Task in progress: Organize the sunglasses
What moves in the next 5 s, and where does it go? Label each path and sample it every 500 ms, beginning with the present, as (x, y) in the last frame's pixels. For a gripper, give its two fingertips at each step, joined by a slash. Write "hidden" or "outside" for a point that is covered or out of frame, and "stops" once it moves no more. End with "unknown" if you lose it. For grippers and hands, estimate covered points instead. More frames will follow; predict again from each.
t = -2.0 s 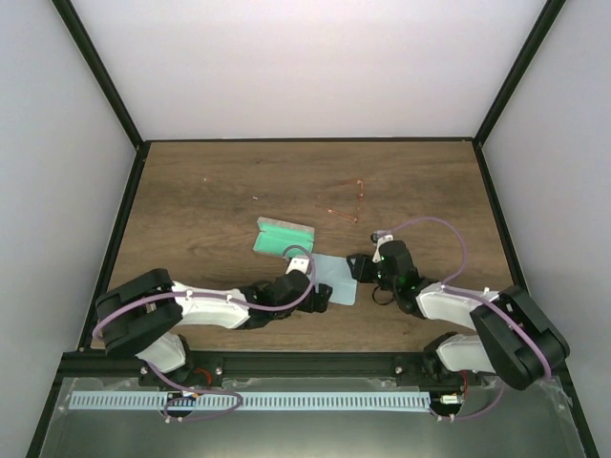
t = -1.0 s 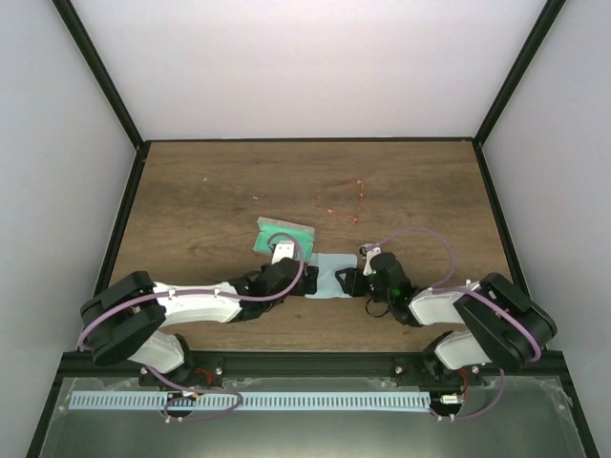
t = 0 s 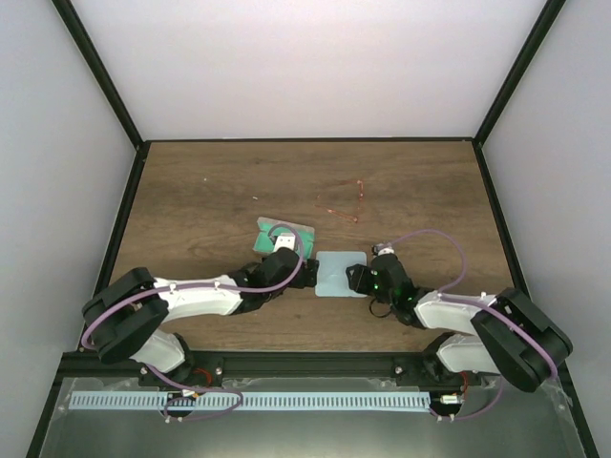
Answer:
robot's left gripper: (288, 261)/(318, 263) (308, 252)/(334, 255) (321, 252)/(341, 256) (317, 248)/(336, 250) (321, 248)/(334, 249) (324, 248)/(329, 249) (319, 248)/(332, 249) (320, 248)/(332, 250) (319, 251)/(330, 252) (321, 251)/(329, 252) (324, 251)/(325, 251)
robot's right gripper: (347, 270)/(362, 274) (355, 258)/(371, 262) (362, 247)/(379, 251) stops

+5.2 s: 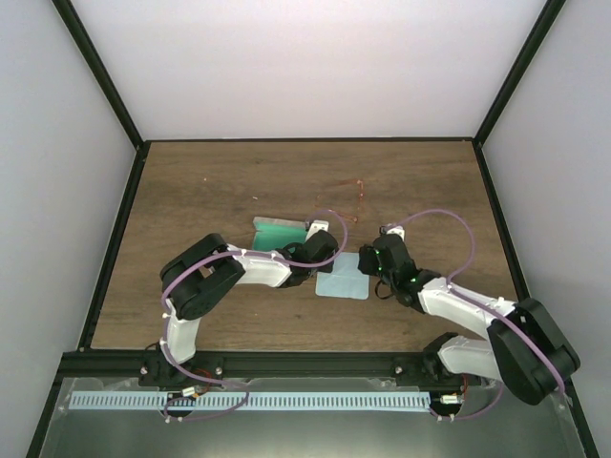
robot's right gripper: (361, 249)/(378, 253) (356, 251)/(373, 254) (355, 248)/(369, 251) (356, 251)/(370, 253) (356, 253)/(370, 255) (356, 252)/(368, 254) stops

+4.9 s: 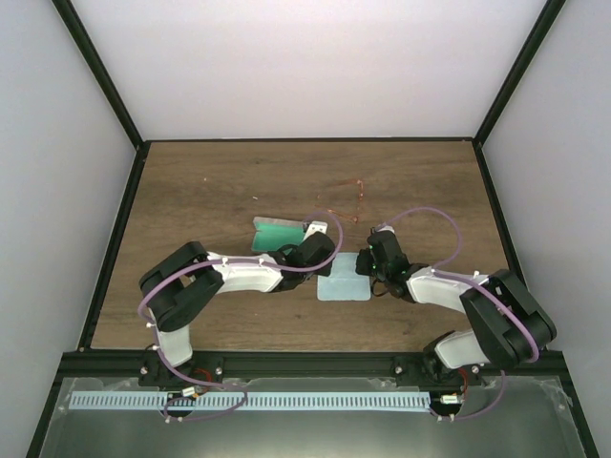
robot's left gripper: (323, 252)/(323, 252) (322, 254)/(322, 254) (324, 256)/(324, 256) (323, 260)/(323, 260) (324, 263)/(324, 263) (322, 266)/(322, 266) (321, 265)/(321, 265) (323, 270)/(323, 270) stops
robot's right gripper: (363, 255)/(363, 255) (363, 252)/(363, 252) (364, 258)/(364, 258) (364, 258)/(365, 258) (363, 262)/(365, 262) (362, 262)/(365, 262) (361, 267)/(363, 268) (361, 269)/(363, 269) (361, 269)/(364, 270) stops

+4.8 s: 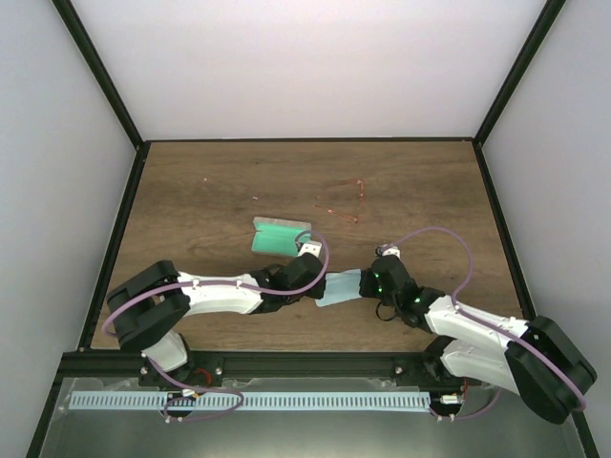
robot's right gripper: (362, 274)/(364, 274) (364, 276)/(364, 276) (357, 278)/(364, 279) (351, 285)/(363, 288) (349, 284)/(358, 287) (349, 284)/(359, 287) (351, 282)/(359, 285) (354, 284)/(355, 284) (358, 277)/(358, 277) stops

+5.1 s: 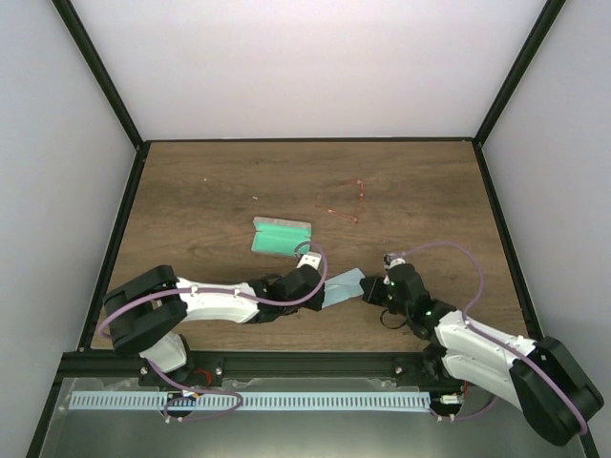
robot's left gripper: (323, 286)/(323, 286) (324, 286)/(324, 286) (322, 288)/(322, 288) (323, 290)/(323, 290) (323, 293)/(323, 293) (323, 294)/(328, 295) (321, 291)/(326, 293) (319, 293)/(323, 294) (314, 283)/(318, 284) (309, 278)/(323, 280) (302, 279)/(320, 281)

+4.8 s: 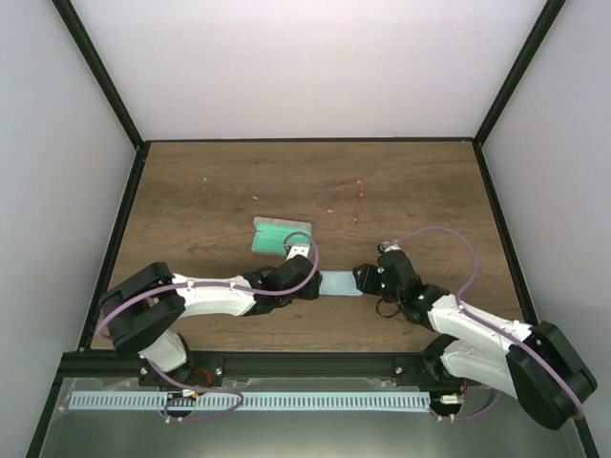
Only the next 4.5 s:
robot's left gripper: (304, 275)/(321, 277) (307, 279)/(322, 281) (317, 282)/(323, 283) (320, 284)/(320, 284) (315, 283)/(315, 283) (303, 279)/(313, 280) (301, 281)/(311, 283) (302, 279)/(313, 281) (297, 278)/(308, 280) (302, 279)/(307, 280)

